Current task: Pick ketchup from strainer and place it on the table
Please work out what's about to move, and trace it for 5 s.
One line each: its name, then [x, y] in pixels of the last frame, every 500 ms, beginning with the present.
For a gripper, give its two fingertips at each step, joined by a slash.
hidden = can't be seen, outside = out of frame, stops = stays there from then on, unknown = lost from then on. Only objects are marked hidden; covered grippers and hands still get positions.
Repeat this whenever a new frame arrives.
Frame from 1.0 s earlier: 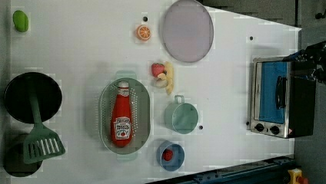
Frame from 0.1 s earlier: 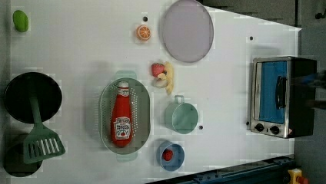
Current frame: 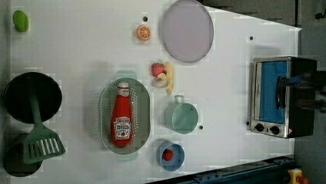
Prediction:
red ketchup bottle: [122, 116] [122, 116] [122, 116] [122, 116] [122, 116] [124, 117] [129, 120] [135, 123] [151, 117] [178, 103] [206, 95]
robot gripper: [279, 83]/[295, 103] [200, 112]/[206, 110] [157, 128]/[165, 130] [140, 130]/[151, 131] [123, 132]/[138, 133] [114, 133]/[131, 134] [119, 134]/[137, 135] [124, 134]/[142, 136] [139, 127]/[158, 129] [166, 114]/[187, 115] [196, 102]/[215, 107]

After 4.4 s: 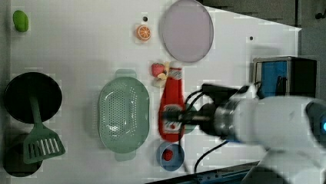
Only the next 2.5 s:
red ketchup bottle: [172, 104] [200, 96] [228, 89] [251, 83] [230, 93] [214, 101]
robot gripper: [159, 116]/[181, 117] [190, 105]/[209, 108] [221, 93]/[237, 100] [246, 84]/[259, 93] [229, 90]/[242, 101] [216, 95]/[228, 107]

